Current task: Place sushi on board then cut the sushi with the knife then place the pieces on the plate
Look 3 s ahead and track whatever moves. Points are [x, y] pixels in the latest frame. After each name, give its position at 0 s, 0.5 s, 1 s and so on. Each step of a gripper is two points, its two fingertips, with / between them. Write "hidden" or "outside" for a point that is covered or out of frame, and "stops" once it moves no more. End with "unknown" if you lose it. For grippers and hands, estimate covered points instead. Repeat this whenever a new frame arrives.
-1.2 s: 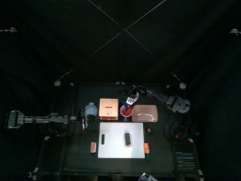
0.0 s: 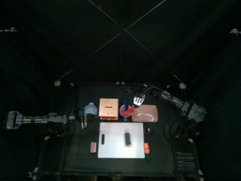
red plastic knife: [130, 111] [130, 115] [129, 122] [128, 128] [129, 128] [128, 129] [127, 130]
robot's left gripper: [96, 116]/[96, 116] [97, 115]/[97, 115] [97, 116]/[97, 116] [100, 121]/[100, 124] [107, 120]/[106, 128] [112, 122]/[112, 130] [116, 125]/[115, 133]
robot's right gripper: [136, 107]/[136, 106] [137, 112]/[137, 111] [138, 124]/[138, 122] [138, 129]/[138, 128] [139, 129]/[139, 128] [138, 131]/[138, 129] [136, 132]/[136, 131]

